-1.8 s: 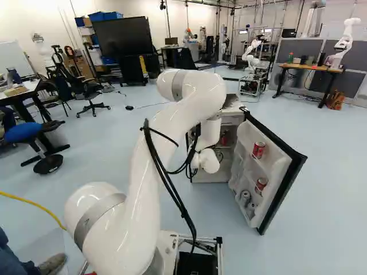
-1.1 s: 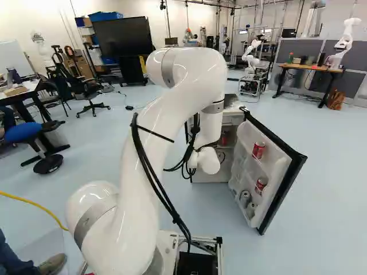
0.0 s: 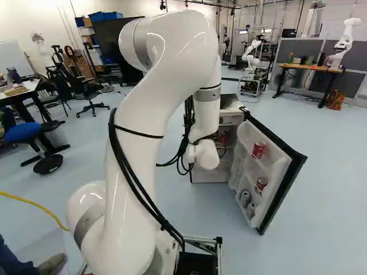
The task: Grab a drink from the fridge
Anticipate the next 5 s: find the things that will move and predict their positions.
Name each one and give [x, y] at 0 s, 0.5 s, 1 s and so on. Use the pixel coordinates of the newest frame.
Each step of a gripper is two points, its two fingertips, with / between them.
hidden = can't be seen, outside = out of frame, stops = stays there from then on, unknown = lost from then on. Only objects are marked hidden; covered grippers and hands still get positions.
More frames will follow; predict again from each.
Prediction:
robot's right gripper: [202, 128]/[209, 128] [202, 123]/[209, 123] [202, 118]/[209, 117] [202, 110]/[209, 109] [202, 106]/[209, 104] [202, 103]/[208, 101] [201, 101]/[208, 99] [202, 99]/[209, 98] [201, 100]/[208, 99] stops

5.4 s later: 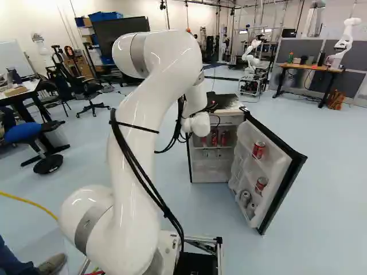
robot's right gripper: [195, 104]/[214, 102] [195, 102]/[215, 99] [201, 101]/[222, 98] [209, 101]/[232, 99] [219, 101]/[243, 99] [229, 101]/[255, 100] [242, 103]/[270, 103] [255, 107]/[285, 109] [267, 110]/[299, 114] [277, 113]/[311, 120] [283, 120]/[315, 128]

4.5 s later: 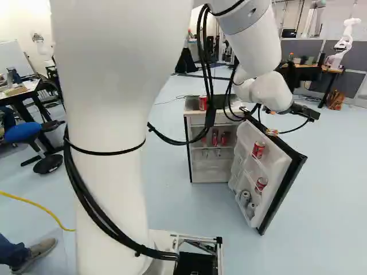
black mini fridge door: [265, 171] [265, 171] [265, 171] [265, 171] [265, 171] [264, 171] [263, 171] [260, 172] [258, 172] [256, 172] [254, 172]
robot's right gripper: [277, 113]/[311, 120] [283, 120]/[315, 128] [287, 125]/[318, 135] [288, 129]/[318, 141] [285, 135]/[314, 148] [281, 139]/[310, 153] [281, 139]/[310, 153] [277, 139]/[306, 153] [274, 139]/[302, 153] [273, 139]/[301, 153] [270, 139]/[298, 153]

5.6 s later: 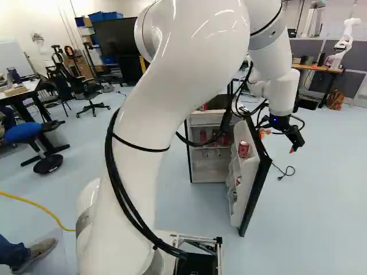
black mini fridge door: [248, 172] [241, 172] [234, 171] [230, 170] [226, 169] [225, 168] [223, 166] [222, 164] [221, 162] [219, 160] [218, 158]
robot's right gripper: [264, 139]/[291, 152] [258, 139]/[285, 152] [252, 139]/[278, 151] [245, 139]/[271, 151] [239, 139]/[265, 150] [233, 139]/[258, 150] [227, 139]/[251, 149] [220, 139]/[245, 149] [214, 138]/[238, 147] [208, 137]/[232, 144] [202, 136]/[225, 141]

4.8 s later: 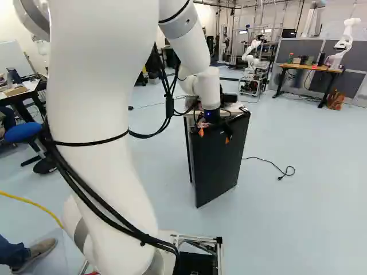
black mini fridge door: [218, 159] [217, 157] [217, 156] [217, 155] [216, 152] [216, 150] stops
robot's right gripper: [204, 136]/[228, 143] [198, 135]/[221, 140] [197, 135]/[219, 139] [200, 135]/[221, 139] [202, 135]/[224, 139] [204, 130]/[225, 133] [202, 127]/[223, 128] [196, 125]/[217, 125] [196, 125]/[216, 124] [195, 123]/[216, 122] [196, 123]/[216, 121]

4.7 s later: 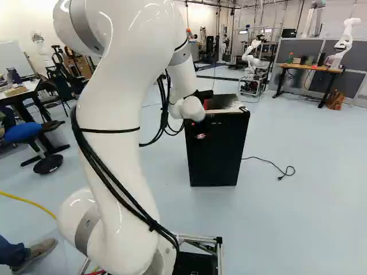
robot's right gripper: [196, 123]/[216, 122] [196, 123]/[216, 121] [196, 122]/[215, 120] [195, 124]/[216, 123] [194, 122]/[215, 121] [193, 114]/[214, 112] [191, 107]/[212, 105] [192, 104]/[211, 102] [194, 101]/[213, 100] [196, 101]/[211, 100] [200, 98]/[207, 98]

